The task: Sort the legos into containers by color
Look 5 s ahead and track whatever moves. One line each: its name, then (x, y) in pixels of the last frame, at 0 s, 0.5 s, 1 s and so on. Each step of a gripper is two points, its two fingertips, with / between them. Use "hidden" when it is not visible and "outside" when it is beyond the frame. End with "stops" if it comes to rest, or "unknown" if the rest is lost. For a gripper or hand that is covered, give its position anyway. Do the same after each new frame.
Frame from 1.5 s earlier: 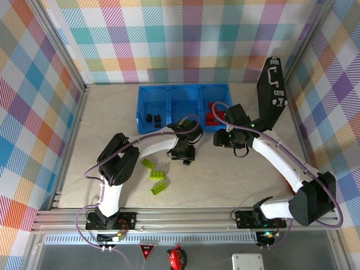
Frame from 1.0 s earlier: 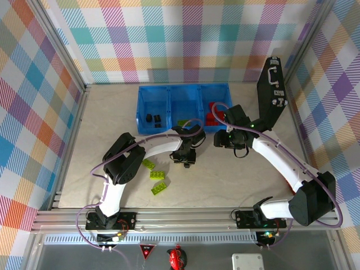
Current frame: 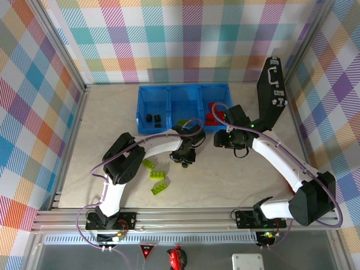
black lego brick: (185, 163) (171, 148) (156, 133) (154, 118) (159, 115) (161, 115) (162, 116) stops
robot's left gripper: (183, 161)/(187, 162) (172, 148)/(176, 148) (152, 136)/(157, 136) (151, 117)/(155, 116) (157, 114)/(161, 112) (159, 113)/(163, 111) (158, 114)/(163, 112) (157, 112)/(163, 109) (155, 102)/(161, 100) (134, 112)/(140, 109) (120, 116)/(126, 113)
robot's right gripper: (217, 142)/(229, 143) (217, 142)/(229, 143) (217, 143)/(229, 144) (219, 143)/(231, 144) (221, 144)/(233, 145) (222, 144)/(234, 145) (223, 145)/(234, 146) (221, 144)/(233, 145) (215, 145)/(226, 146) (194, 150)/(205, 150) (164, 154)/(175, 151)

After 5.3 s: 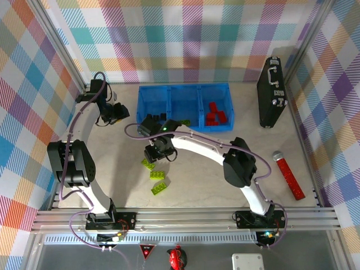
lime green lego brick: (148, 164) (148, 164) (148, 164) hidden hidden hidden hidden hidden (180, 124) (181, 117) (183, 117)
robot's right gripper: (152, 159)/(162, 155) (148, 166)/(157, 160) (148, 168)/(156, 162) (149, 168)/(156, 163) (150, 167)/(156, 163) (166, 166)/(172, 162) (181, 151)/(188, 149) (178, 127)/(185, 126) (177, 118)/(183, 117) (179, 110)/(185, 110) (180, 110)/(187, 109)

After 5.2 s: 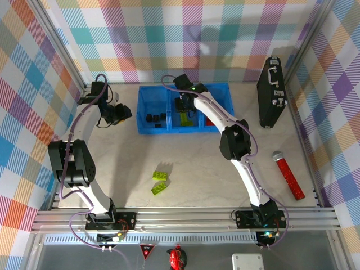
lime green lego brick: (160, 175) (160, 175) (160, 175) (160, 175) (160, 175) (160, 175) (160, 175) (160, 175) (160, 176) (160, 175) (166, 167)
robot's right gripper: (179, 109)/(188, 108) (180, 112)/(189, 111) (173, 130)/(182, 127) (166, 150)/(175, 146) (156, 170)/(166, 163) (157, 179)/(165, 169) (151, 179)/(156, 167) (151, 182)/(156, 170) (157, 183)/(160, 173) (161, 180)/(163, 173) (164, 172)/(167, 166)

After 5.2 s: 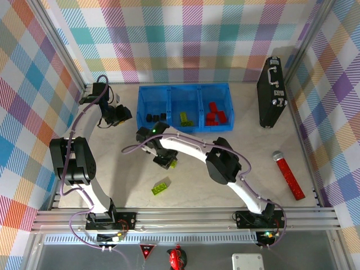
lime green lego brick: (170, 163) (182, 146) (186, 131) (188, 118) (188, 113) (188, 112) (188, 112) hidden (188, 112) stops
robot's right gripper: (169, 165)/(172, 159) (181, 147)/(187, 144) (186, 122)/(192, 121) (186, 114)/(193, 113) (185, 109)/(191, 108) (185, 111)/(193, 109) (184, 111)/(193, 109) (183, 123)/(194, 120) (171, 148)/(181, 143) (165, 169)/(176, 164) (163, 173)/(174, 168)

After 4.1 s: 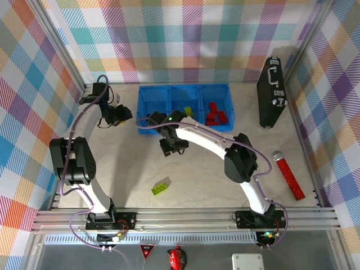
lime green lego brick: (159, 188) (159, 188) (159, 188) (159, 188) (159, 188) (159, 188) (159, 188) (159, 188) (162, 184) (170, 169) (175, 147)
robot's right gripper: (170, 153)/(181, 148) (164, 171)/(175, 166) (163, 174)/(174, 169) (160, 180)/(173, 173) (154, 189)/(172, 181) (151, 193)/(167, 184) (152, 193)/(166, 185) (153, 192)/(165, 186) (155, 189)/(167, 183) (164, 171)/(176, 166) (170, 147)/(183, 144)

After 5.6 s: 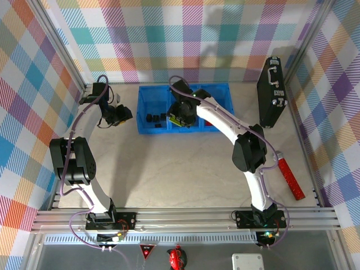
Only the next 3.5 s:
lime green lego brick: (176, 120) (176, 113) (176, 111) (176, 115) stops
robot's left gripper: (125, 121)/(130, 118) (125, 120)/(130, 118) (125, 120)/(130, 117) (125, 120)/(130, 117) (125, 120)/(130, 117) (125, 120)/(130, 117) (118, 123)/(130, 117) (104, 134)/(122, 125)
robot's right gripper: (172, 116)/(183, 123) (177, 104)/(183, 115) (175, 106)/(178, 117) (174, 106)/(176, 119) (174, 107)/(176, 122) (175, 102)/(184, 117) (199, 120)/(218, 128) (239, 135)/(259, 138)

